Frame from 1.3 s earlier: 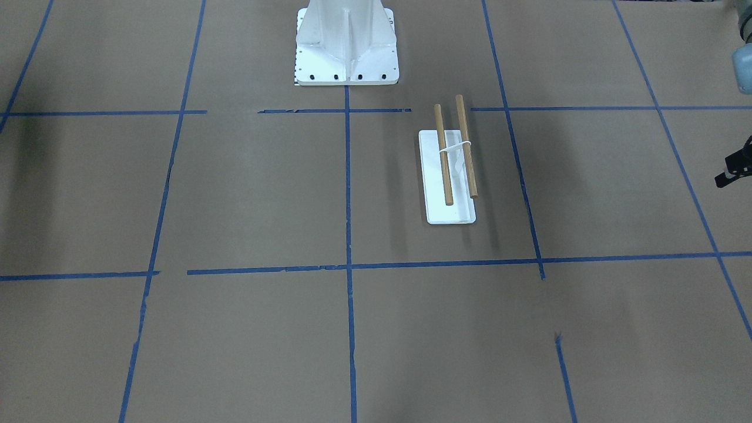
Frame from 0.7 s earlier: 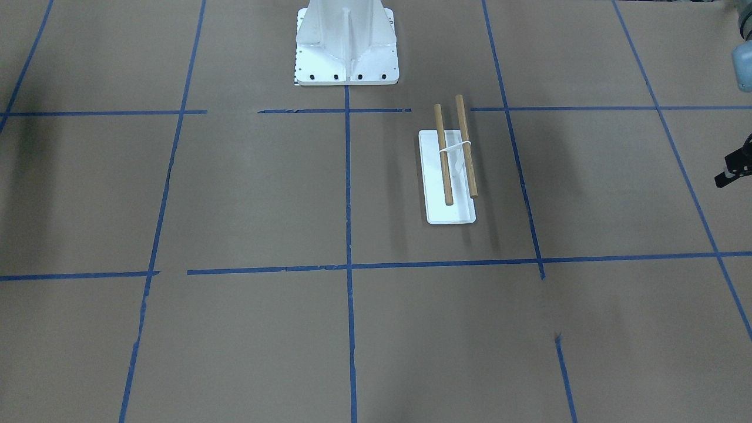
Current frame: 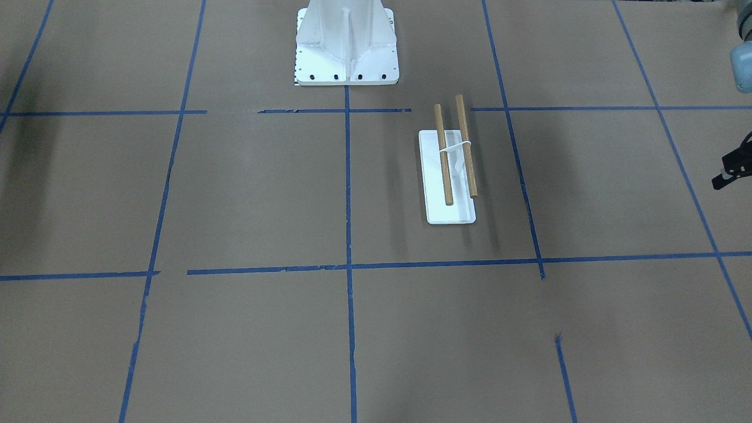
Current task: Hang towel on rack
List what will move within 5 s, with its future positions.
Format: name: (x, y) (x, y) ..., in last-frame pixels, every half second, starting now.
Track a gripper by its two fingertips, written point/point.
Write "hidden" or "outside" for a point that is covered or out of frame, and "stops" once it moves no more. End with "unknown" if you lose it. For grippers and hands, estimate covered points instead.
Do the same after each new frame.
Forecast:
purple towel: hidden hidden hidden hidden hidden hidden hidden (94, 187) (202, 174) (290, 162) (338, 153)
robot's left gripper: outside/(714, 188) outside/(712, 190) outside/(711, 190) outside/(711, 190) outside/(710, 190) outside/(711, 190) outside/(708, 191) (722, 205)/(678, 188) (622, 199)/(581, 189) (477, 158)/(440, 163) (411, 130)/(374, 139)
robot's right gripper: outside outside outside outside outside outside outside outside (178, 110)/(177, 110) (300, 88)/(299, 88) (336, 81)/(335, 82)

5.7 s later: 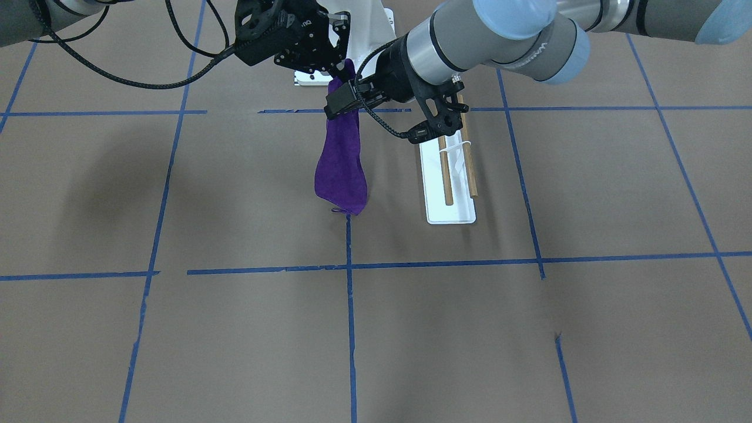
purple towel: (341, 150) (341, 150) (341, 150) (344, 150) (347, 150) (404, 159) (446, 166) (448, 171) (450, 176) stops
robot's left gripper: (367, 105)/(328, 113) (353, 101)/(327, 107) (345, 101)/(330, 105) (338, 102)/(337, 103) (351, 106)/(350, 106) (420, 113)/(419, 113) (497, 120)/(496, 120) (529, 134)/(528, 134) (537, 148)/(526, 147) (546, 153)/(526, 151) (613, 186)/(590, 177)
robot's right gripper: (344, 80)/(343, 81) (344, 81)/(343, 81) (343, 82)/(343, 82) (343, 82)/(341, 83) (321, 71)/(296, 83) (263, 71)/(220, 87) (241, 89)/(197, 103) (239, 90)/(195, 104) (236, 92)/(192, 105) (201, 109)/(156, 118) (90, 150)/(40, 154)

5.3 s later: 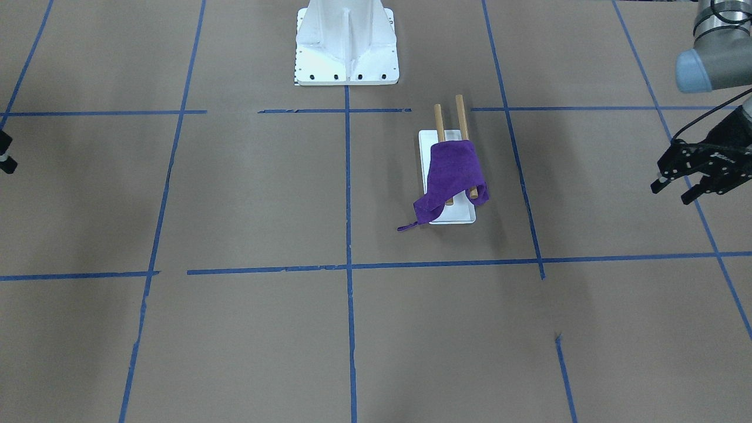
robot's left gripper: (676, 202)/(648, 191) outside/(732, 184) outside outside outside outside outside stops
robot's right gripper: (19, 167)/outside outside outside outside outside stops

